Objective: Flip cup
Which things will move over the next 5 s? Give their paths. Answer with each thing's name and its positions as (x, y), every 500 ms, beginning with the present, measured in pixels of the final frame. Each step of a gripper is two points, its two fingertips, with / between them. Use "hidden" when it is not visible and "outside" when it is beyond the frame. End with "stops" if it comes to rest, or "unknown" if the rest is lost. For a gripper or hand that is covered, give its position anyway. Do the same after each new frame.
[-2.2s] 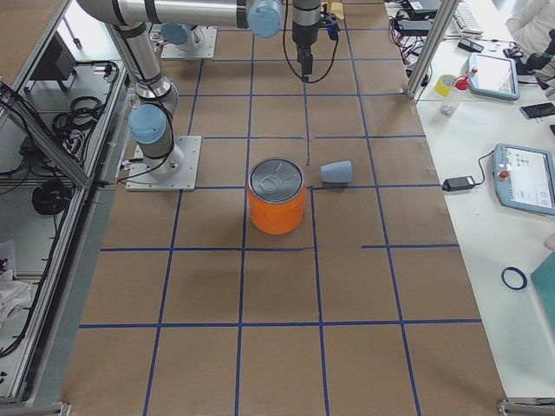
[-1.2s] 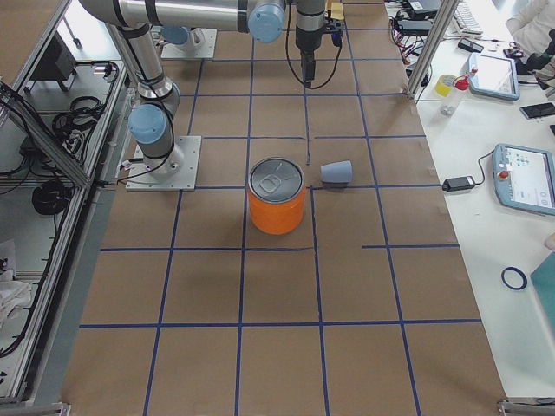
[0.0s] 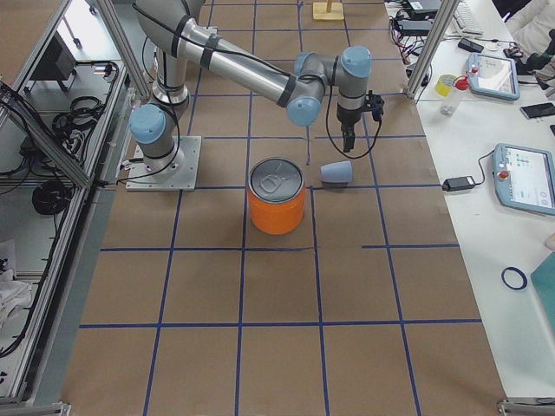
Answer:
light blue cup: (336, 172) (336, 172) (336, 172) (336, 172) (336, 172) (336, 172) (336, 172) (336, 172) (336, 154) (337, 130) (332, 102)
robot's right gripper: (344, 129)/(346, 149) (346, 151)/(349, 170) (344, 156)/(347, 176) (342, 163)/(345, 182) (341, 165)/(345, 184) (342, 166)/(347, 185) (340, 168)/(345, 184) (341, 174)/(343, 180) (343, 163)/(346, 168) (341, 124)/(346, 128) (332, 95)/(338, 97)

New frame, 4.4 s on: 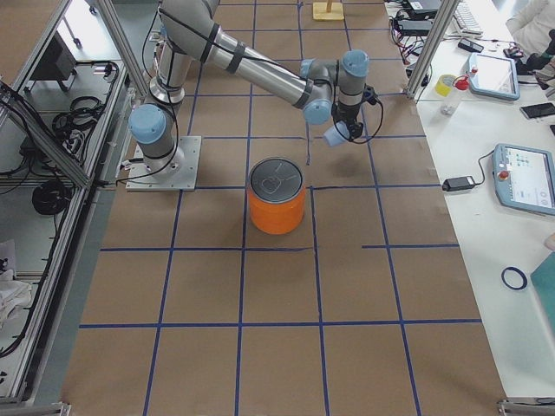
light blue cup: (337, 133) (333, 106) (327, 85) (318, 78) (314, 79) (311, 80) stops
robot's left gripper: outside outside outside outside outside outside outside outside outside (306, 12)/(310, 20) (309, 39)/(313, 44)
robot's right gripper: (342, 129)/(346, 134) (333, 98)/(339, 100) (322, 80)/(329, 80) (312, 76)/(318, 75) (309, 79)/(314, 78) (306, 79)/(312, 78) (300, 82)/(315, 80) (301, 77)/(320, 75) (308, 74)/(329, 76) (320, 82)/(342, 90) (313, 79)/(329, 94)

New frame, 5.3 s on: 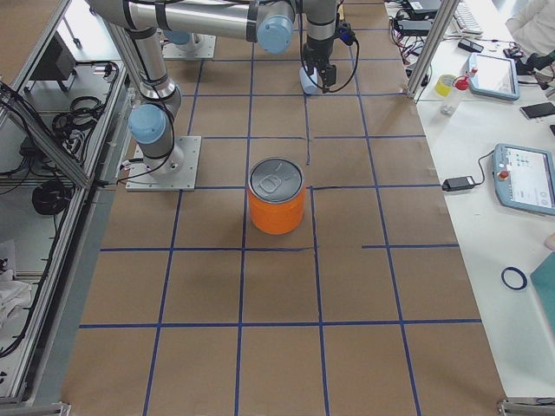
light blue cup: (309, 81) (309, 81) (309, 81) (318, 71) (330, 59) (337, 47) (334, 34) (331, 28) (330, 25) (329, 29) (328, 32)
robot's left gripper: (311, 53)/(316, 55) (307, 65)/(313, 64) (306, 70)/(311, 69) (309, 73)/(311, 73) (323, 62)/(323, 61) (341, 44)/(341, 44) (334, 33)/(334, 34) (331, 30)/(331, 30) (330, 31)/(330, 32) (328, 34)/(328, 35) (327, 33)/(328, 37)
robot's right gripper: (308, 71)/(317, 88) (306, 52)/(308, 70) (303, 49)/(303, 66) (301, 50)/(301, 67) (298, 54)/(298, 72) (299, 54)/(298, 72) (299, 54)/(299, 72) (299, 55)/(299, 72) (299, 55)/(299, 72) (300, 55)/(300, 72) (303, 53)/(303, 70)

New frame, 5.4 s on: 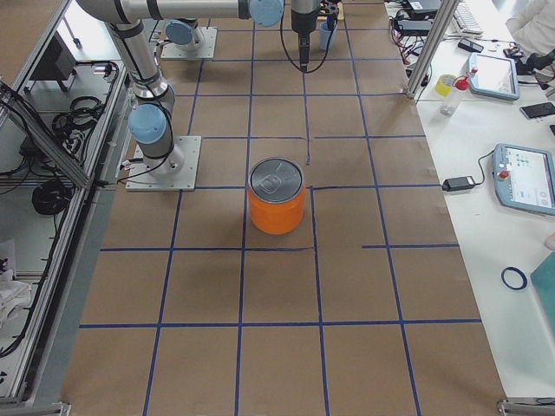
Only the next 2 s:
robot's left gripper: (329, 22)/(331, 31) outside/(325, 10) outside/(305, 3) outside/(295, 0) outside

